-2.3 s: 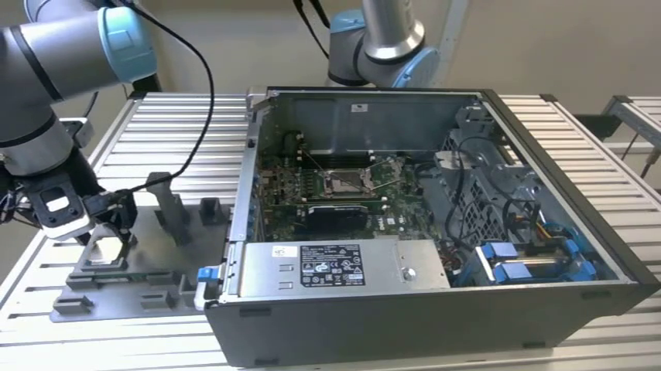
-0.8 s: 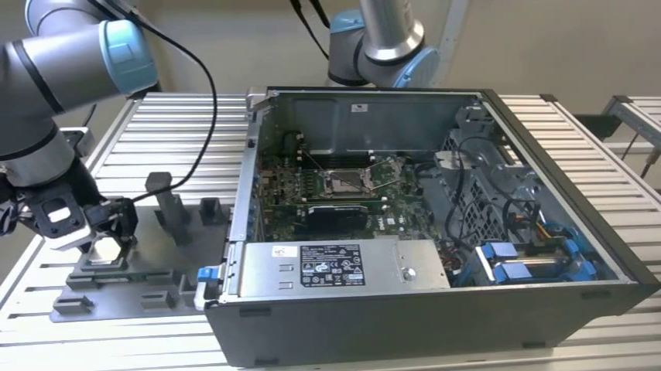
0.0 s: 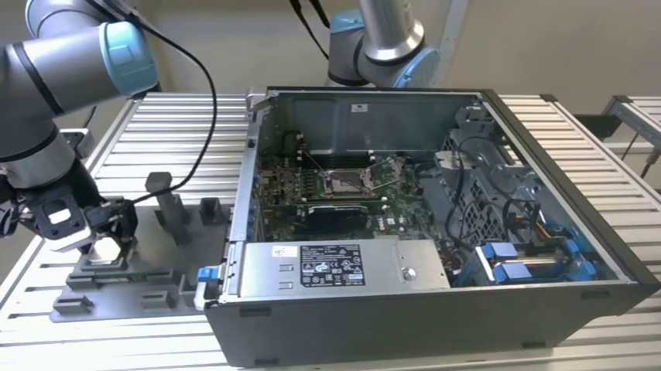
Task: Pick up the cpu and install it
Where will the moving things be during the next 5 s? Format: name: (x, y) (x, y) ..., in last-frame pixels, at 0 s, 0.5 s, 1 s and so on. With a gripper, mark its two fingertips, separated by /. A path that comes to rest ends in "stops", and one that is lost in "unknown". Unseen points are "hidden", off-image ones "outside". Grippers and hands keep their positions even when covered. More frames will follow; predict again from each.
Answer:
silver square CPU: (105, 250) (105, 250) (105, 250) (105, 250) (104, 248) (102, 246) (100, 244) (99, 241) (96, 238) (90, 230) (83, 221)
gripper: (131, 244)/(72, 247) (131, 245)/(72, 248) (130, 245)/(71, 248) (130, 245)/(71, 248) (104, 251)/(104, 251) (103, 249)/(103, 249) (100, 244)/(100, 244) (99, 243)/(99, 243) (97, 240)/(97, 240) (92, 232)/(92, 232) (85, 222)/(85, 222)

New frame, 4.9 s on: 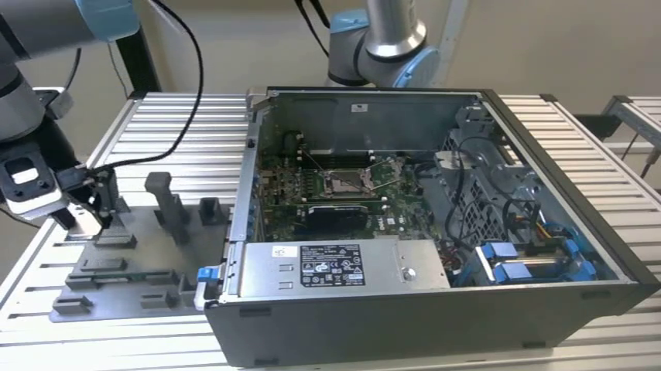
silver square CPU: (85, 224) (77, 213) (70, 204) (61, 193) (51, 180) (41, 167) (29, 150) (25, 144) (27, 142) (36, 142) (56, 142)
gripper: (87, 224)/(87, 224) (79, 214)/(79, 214) (72, 203)/(72, 203) (64, 191)/(64, 191) (55, 178)/(55, 178) (46, 165)/(46, 165) (36, 150)/(36, 150) (30, 140)/(30, 140) (30, 140)/(30, 140) (43, 140)/(43, 140) (64, 140)/(64, 140)

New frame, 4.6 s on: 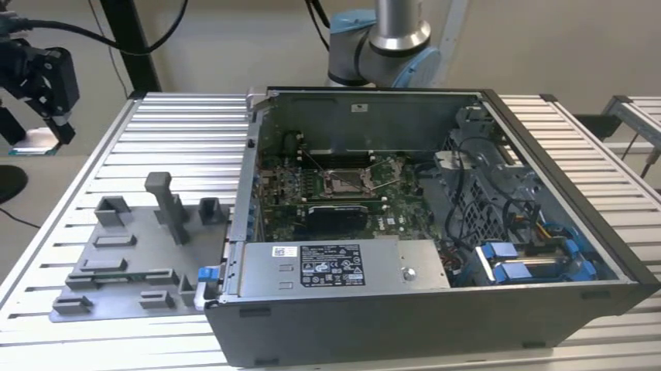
silver square CPU: (38, 142) (61, 141) (85, 141) (108, 140) (126, 139) (152, 138) (171, 138) (186, 137) (193, 137) (193, 137) (199, 137)
gripper: (47, 140)/(47, 140) (69, 140)/(69, 140) (90, 140)/(90, 140) (112, 140)/(112, 140) (133, 139)/(133, 139) (154, 139)/(154, 139) (174, 138)/(174, 138) (190, 138)/(190, 138) (198, 138)/(198, 138) stops

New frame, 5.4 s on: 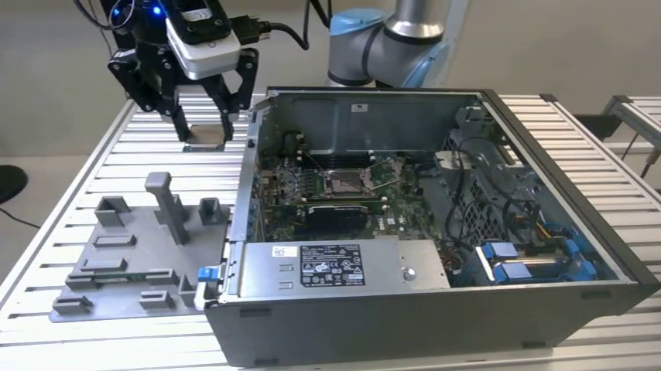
silver square CPU: (206, 137) (210, 137) (214, 137) (219, 137) (223, 137) (234, 137) (249, 137) (263, 136) (278, 136) (297, 136) (317, 136)
gripper: (209, 138)/(209, 138) (219, 138)/(219, 138) (228, 138)/(228, 138) (229, 138)/(229, 138) (229, 138)/(229, 138) (230, 138)/(230, 138) (241, 138)/(241, 138) (260, 138)/(260, 138) (279, 138)/(279, 138) (298, 137)/(298, 137) (317, 137)/(317, 137)

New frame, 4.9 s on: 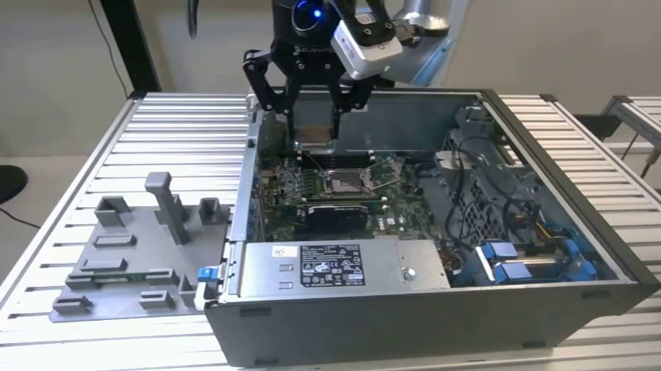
silver square CPU: (313, 136) (331, 135) (342, 135) (347, 134) (348, 132) (350, 130) (351, 128) (353, 126) (355, 121) (356, 115) (358, 108)
gripper: (313, 137)/(313, 137) (332, 137)/(332, 137) (346, 137)/(346, 137) (348, 137)/(348, 137) (348, 137)/(348, 137) (348, 137)/(348, 137) (349, 134)/(349, 134) (352, 129)/(352, 129) (355, 124)/(355, 124) (355, 117)/(355, 117) (358, 111)/(358, 111)

